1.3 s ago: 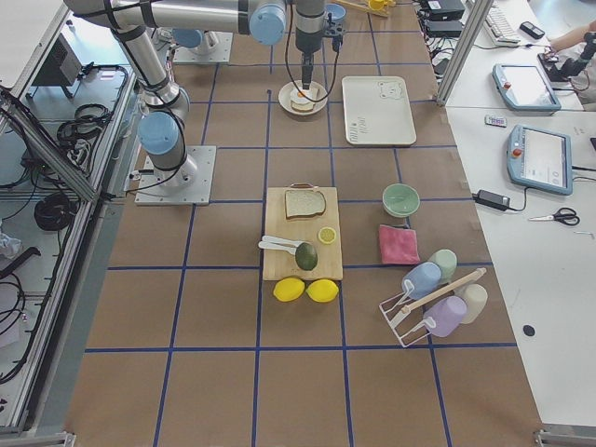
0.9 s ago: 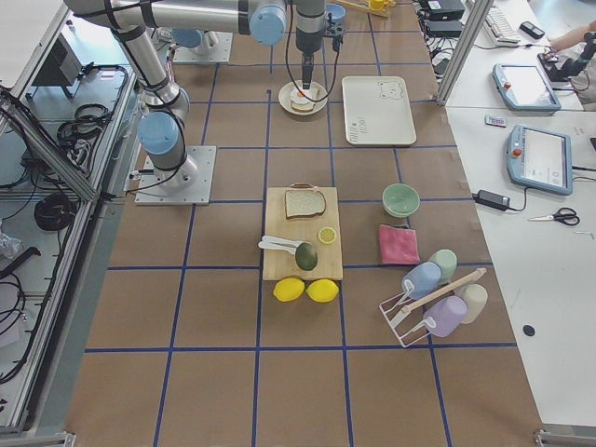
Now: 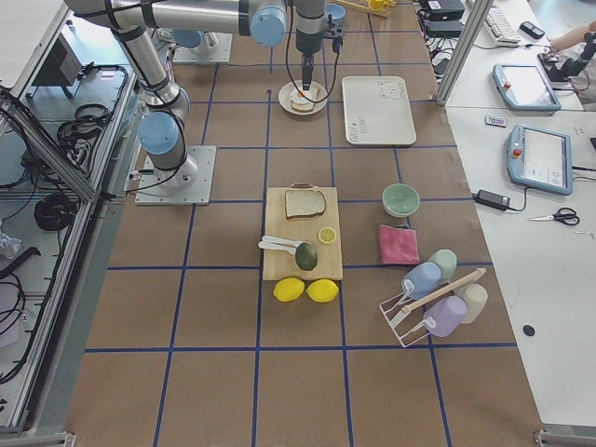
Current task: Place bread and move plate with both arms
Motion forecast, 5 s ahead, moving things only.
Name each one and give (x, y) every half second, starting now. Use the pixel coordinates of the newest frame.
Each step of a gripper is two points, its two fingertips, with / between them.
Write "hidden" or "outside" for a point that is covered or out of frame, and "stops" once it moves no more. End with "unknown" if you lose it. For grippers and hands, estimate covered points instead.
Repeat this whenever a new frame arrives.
robot's right gripper: (307, 71)/(306, 90) (307, 70)/(306, 89) (306, 71)/(305, 90) (307, 70)/(305, 90) (307, 71)/(305, 90) (307, 74)/(305, 93) (310, 96)/(304, 115) (317, 138)/(308, 156) (320, 168)/(314, 178) (321, 178)/(315, 188) (321, 187)/(315, 195)

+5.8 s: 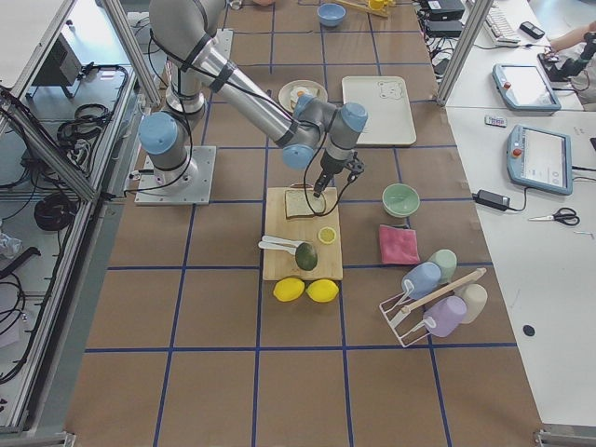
plain bread slice: (304, 203) (304, 204) (304, 204) (305, 198) (308, 182) (311, 140) (305, 108) (298, 82) (294, 83) (297, 86) (298, 89)
robot's right gripper: (320, 189)/(315, 196) (319, 192)/(315, 197) (316, 195)/(316, 196) (316, 191)/(316, 192) (321, 167)/(321, 168) (325, 123)/(325, 123) (317, 84)/(317, 84) (309, 70)/(309, 70) (306, 72)/(305, 72) (309, 75)/(308, 75) (315, 77)/(312, 78)

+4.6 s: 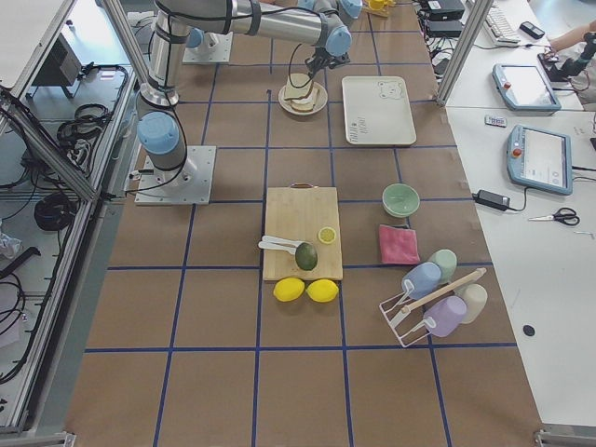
robot's left gripper: outside outside outside outside outside/(302, 9) (297, 33)/(299, 43) (302, 57)/(305, 66) (306, 73)/(310, 81) (307, 76)/(309, 83) (306, 78)/(307, 83) (306, 81)/(306, 81)
robot's right gripper: (310, 76)/(309, 76) (317, 77)/(313, 78) (332, 64)/(318, 75) (338, 51)/(331, 68) (324, 43)/(324, 61) (327, 58)/(327, 76) (323, 64)/(321, 81) (319, 66)/(317, 84) stops

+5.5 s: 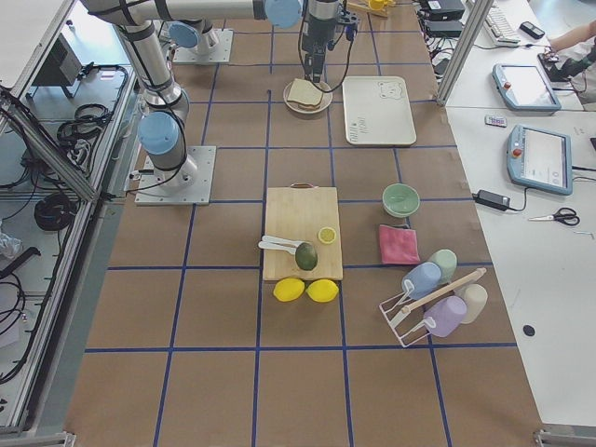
plain bread slice: (305, 92) (312, 88) (331, 81) (352, 78) (368, 85) (375, 93) (374, 96) stops
white plate with egg toast: (308, 96) (315, 92) (334, 85) (355, 81) (369, 88) (376, 96) (375, 99) stops
robot's left gripper: (307, 79)/(307, 80) (311, 76)/(311, 76) (324, 71)/(325, 71) (350, 66)/(350, 66) (366, 75)/(366, 75) (370, 82)/(370, 82) (368, 84)/(369, 85) (367, 84)/(368, 85) (363, 70)/(368, 74) (344, 35)/(348, 41) (319, 7)/(322, 13)

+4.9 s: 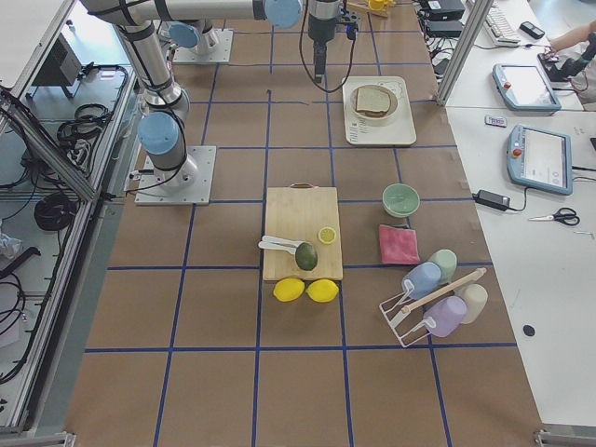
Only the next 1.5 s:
robot's left gripper: (324, 13)/(327, 19) outside/(312, 1) outside outside

